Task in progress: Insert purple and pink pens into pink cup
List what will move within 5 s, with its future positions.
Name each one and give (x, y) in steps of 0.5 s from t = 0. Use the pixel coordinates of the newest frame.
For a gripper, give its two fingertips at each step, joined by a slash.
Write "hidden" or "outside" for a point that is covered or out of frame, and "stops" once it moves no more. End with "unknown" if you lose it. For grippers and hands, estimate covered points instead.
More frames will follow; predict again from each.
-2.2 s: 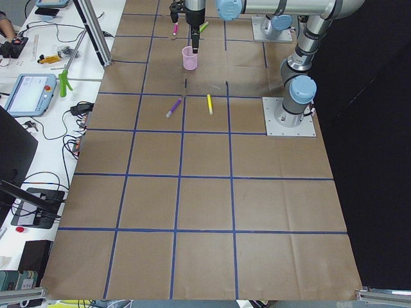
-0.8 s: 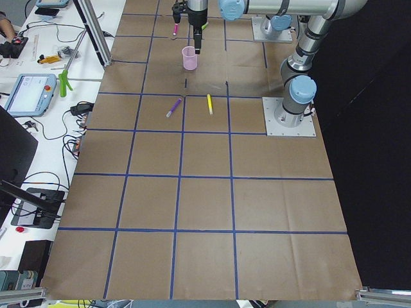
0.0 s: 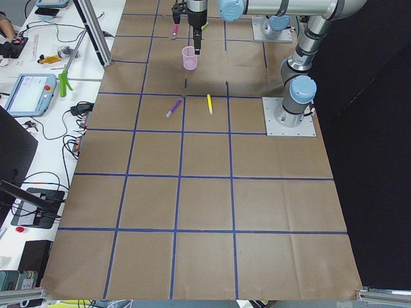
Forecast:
robot's left gripper: (197, 55)/(197, 42) (198, 56)/(198, 43) (197, 62)/(193, 50) (192, 68)/(182, 57) (189, 73)/(175, 64) (183, 86)/(167, 79) (176, 97)/(161, 92) (178, 105)/(164, 100) (182, 109)/(168, 105) (183, 109)/(169, 105) (180, 108)/(166, 103)
robot's right gripper: (192, 6)/(181, 1) (190, 14)/(177, 10) (186, 23)/(173, 20) (180, 29)/(167, 26) (179, 33)/(167, 31) (177, 33)/(170, 32) (177, 34)/(171, 33) (176, 34)/(172, 33) (176, 34)/(172, 33) (176, 34)/(173, 33) (173, 29)/(171, 29)

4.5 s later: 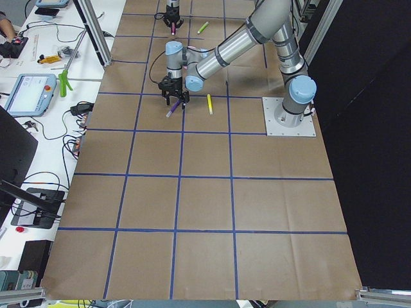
purple pen: (173, 108) (173, 108) (173, 108) (173, 108) (173, 108) (173, 107) (172, 106) (173, 103) (176, 91) (182, 73) (187, 59)
pink pen: (173, 28) (172, 24) (173, 21) (175, 19) (178, 19) (183, 26) (187, 32) (191, 40) (191, 51) (191, 56) (191, 56)
robot's left gripper: (183, 109)/(169, 105) (180, 108)/(166, 103) (182, 109)/(168, 104) (181, 109)/(168, 104) (179, 109)/(170, 106) (176, 109)/(172, 107) (176, 108)/(173, 107) (175, 104)/(172, 103) (181, 88)/(178, 87) (189, 65)/(186, 64) (192, 55)/(189, 53)
robot's right gripper: (176, 34)/(173, 33) (173, 29)/(171, 29) (169, 21)/(167, 20) (176, 18)/(173, 17) (182, 20)/(179, 19) (191, 31)/(187, 30) (192, 38)/(189, 37) (192, 43)/(189, 42) (194, 46)/(191, 46) (195, 49)/(193, 48) (193, 54)/(190, 54)

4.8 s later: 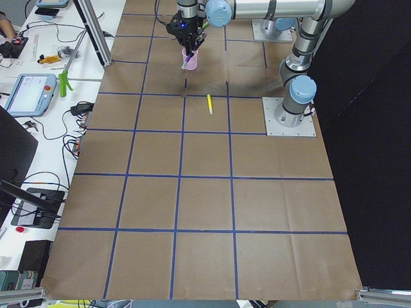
purple pen: (187, 60) (188, 58) (188, 55) (190, 52) (191, 48) (192, 44) (190, 40) (189, 38) (190, 45) (190, 52) (189, 53)
robot's left gripper: (192, 57)/(189, 56) (192, 53)/(189, 52) (192, 51)/(188, 50) (192, 50)/(189, 50) (193, 49)/(190, 49) (194, 42)/(190, 42) (190, 32)/(186, 33) (192, 31)/(189, 31) (194, 38)/(191, 38) (194, 42)/(192, 42) (195, 45)/(190, 45)
robot's right gripper: (194, 52)/(191, 51) (193, 55)/(188, 54) (196, 48)/(181, 44) (195, 23)/(180, 21) (192, 0)/outside outside outside outside stops

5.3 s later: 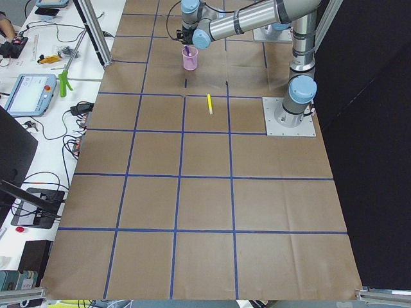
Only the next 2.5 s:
robot's left gripper: (195, 45)/(184, 44) (192, 49)/(176, 43) (190, 52)/(179, 40) (191, 58)/(189, 46) (197, 55)/(198, 42) (200, 51)/(201, 38)

